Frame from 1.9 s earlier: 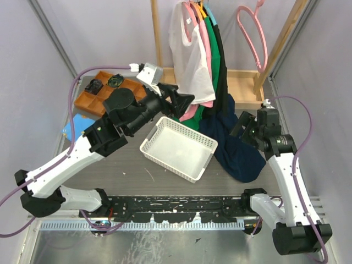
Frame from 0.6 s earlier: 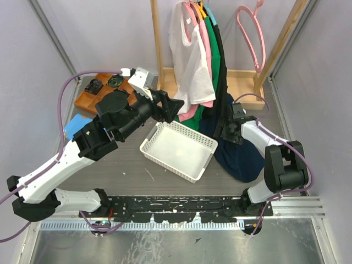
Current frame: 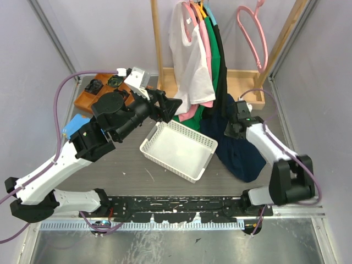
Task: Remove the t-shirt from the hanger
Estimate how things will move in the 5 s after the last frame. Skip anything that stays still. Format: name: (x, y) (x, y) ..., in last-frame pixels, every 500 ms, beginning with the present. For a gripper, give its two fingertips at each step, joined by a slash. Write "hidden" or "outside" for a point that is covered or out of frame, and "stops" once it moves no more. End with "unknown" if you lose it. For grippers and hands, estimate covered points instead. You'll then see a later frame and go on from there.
navy t-shirt: (234, 144) (245, 130) (234, 134) (219, 118) (206, 127) (193, 136) (181, 145) (180, 155) stops
robot's left gripper: (166, 93)/(182, 100) (167, 94)/(183, 101) (166, 95)/(181, 103) (149, 98)/(165, 105) (146, 98)/(162, 104) (141, 97)/(157, 103) (136, 96)/(153, 102) (136, 97)/(153, 103) (135, 96)/(154, 103) (138, 94)/(158, 101) (148, 89)/(170, 97)
robot's right gripper: (229, 135)/(229, 135) (250, 111)/(250, 111) (251, 102)/(252, 102) (232, 86)/(232, 86) (204, 87)/(204, 87) (177, 115)/(177, 115) (187, 117)/(188, 117) (182, 137)/(182, 137) (176, 149)/(182, 147) (174, 128)/(194, 124) (200, 107)/(223, 106)

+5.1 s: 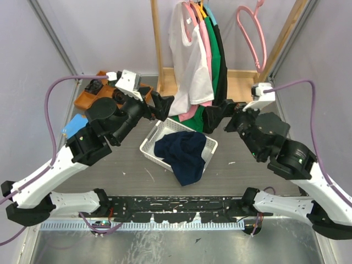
robot's left gripper: (151, 88)/(173, 96) (155, 85)/(178, 92) (161, 85)/(182, 90) (160, 85)/(181, 88) (164, 91)/(185, 95) (163, 93)/(184, 98) (162, 95)/(181, 102) (163, 96)/(182, 103) (162, 95)/(182, 103) stops
robot's right gripper: (208, 107)/(231, 106) (225, 102)/(249, 103) (239, 94)/(263, 98) (239, 96)/(264, 100) (232, 87)/(261, 89) (218, 65)/(247, 69) (226, 43)/(247, 47) (219, 40)/(234, 43) (217, 38)/(231, 41) (217, 38)/(227, 40) (218, 38)/(223, 38)

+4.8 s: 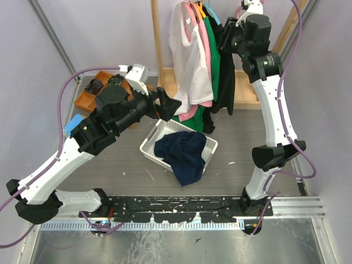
black printed t-shirt: (222, 72) (221, 73) (221, 73) (225, 71) (229, 70) (234, 76) (241, 92) (246, 105) (246, 108) stops
light blue hanger: (215, 20) (216, 19) (217, 20) (223, 24) (231, 28) (240, 38) (251, 56) (259, 71) (257, 75) (256, 78) (256, 80)
robot's left gripper: (161, 94)/(181, 101) (162, 95)/(181, 101) (163, 95)/(183, 101) (164, 93)/(183, 99) (164, 87)/(184, 94) (176, 72)/(197, 78) (201, 57)/(220, 62) (222, 53)/(241, 59) (228, 52)/(247, 57) (231, 52)/(246, 55) (242, 54)/(242, 54)
robot's right gripper: (218, 38)/(226, 39) (218, 38)/(221, 38) (220, 38)/(223, 38) (223, 36)/(226, 36) (231, 37)/(234, 37) (247, 60)/(250, 60) (261, 87)/(264, 87) (268, 96)/(271, 96) (266, 102)/(269, 102) (265, 104)/(268, 104) (264, 106)/(268, 105)

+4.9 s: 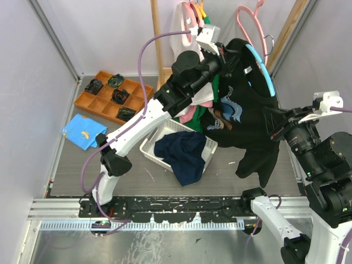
black printed t-shirt: (245, 111) (241, 112) (240, 113) (239, 114) (238, 115) (238, 114) (236, 112) (231, 109) (230, 106) (227, 103) (222, 102)
light blue hanger: (256, 79) (252, 82) (251, 82) (250, 85) (247, 86) (246, 84) (237, 76) (229, 70) (224, 65) (221, 62) (218, 62)
robot's left gripper: (241, 53)/(241, 53) (251, 72)/(251, 72) (238, 64)/(254, 80) (247, 55)/(262, 69) (251, 58)/(257, 63) (253, 59)/(253, 59) (241, 46)/(241, 46) (234, 41)/(234, 41) (226, 35)/(226, 35) (216, 28)/(216, 28) (213, 29)/(213, 29)
robot's right gripper: (264, 106)/(268, 105) (258, 105)/(262, 104) (258, 105)/(261, 105) (255, 106)/(258, 106) (253, 108)/(256, 107) (252, 107)/(258, 106) (251, 116)/(264, 113) (248, 131)/(259, 129) (252, 137)/(252, 137) (247, 145)/(247, 145) (248, 137)/(255, 138)

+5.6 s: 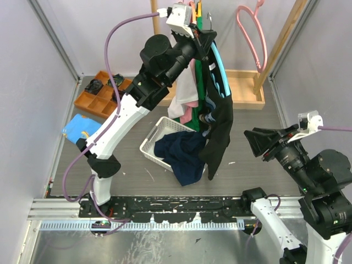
black printed t-shirt: (216, 103) (220, 112) (225, 114) (226, 115) (226, 115) (225, 117) (221, 113) (215, 110) (215, 113) stops
light blue hanger: (213, 64) (221, 71) (227, 76) (229, 78) (230, 78) (231, 79) (230, 81) (229, 88) (232, 93) (234, 95) (237, 97)
robot's left gripper: (214, 31)/(214, 31) (221, 40)/(221, 40) (223, 45)/(223, 45) (227, 47)/(227, 47) (224, 40)/(224, 40) (223, 39)/(223, 39) (225, 42)/(225, 42) (229, 52)/(229, 52) (232, 57)/(232, 57) (234, 61)/(234, 61) (236, 63)/(236, 63)
robot's right gripper: (246, 129)/(253, 127) (241, 127)/(249, 124) (243, 130)/(251, 127) (245, 129)/(248, 128) (246, 132)/(246, 132) (248, 141)/(248, 141) (252, 141)/(255, 141) (265, 111)/(273, 111) (252, 104)/(262, 104) (247, 104)/(257, 104) (243, 105)/(250, 105)

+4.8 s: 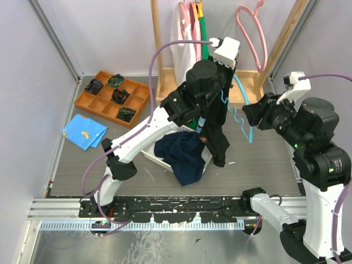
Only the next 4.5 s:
black printed t-shirt: (215, 114) (216, 114) (217, 114) (219, 112) (222, 108) (222, 109) (223, 109) (219, 108) (217, 107) (219, 116)
light blue hanger: (235, 96) (240, 98) (243, 99) (246, 98) (247, 98) (248, 98) (249, 101) (256, 104) (261, 104) (258, 84)
robot's left gripper: (234, 62)/(234, 62) (238, 64)/(238, 64) (237, 64)/(241, 66) (227, 62)/(242, 70) (222, 64)/(239, 74) (228, 71)/(240, 80) (230, 69)/(230, 69) (219, 58)/(219, 58) (210, 53)/(210, 53) (220, 77)/(220, 77)
robot's right gripper: (244, 106)/(253, 105) (243, 105)/(247, 105) (244, 105)/(247, 105) (250, 107)/(253, 107) (252, 104)/(255, 103) (252, 106)/(255, 105) (252, 107)/(255, 107) (262, 118)/(265, 118) (270, 123)/(274, 122) (269, 100)/(273, 100)

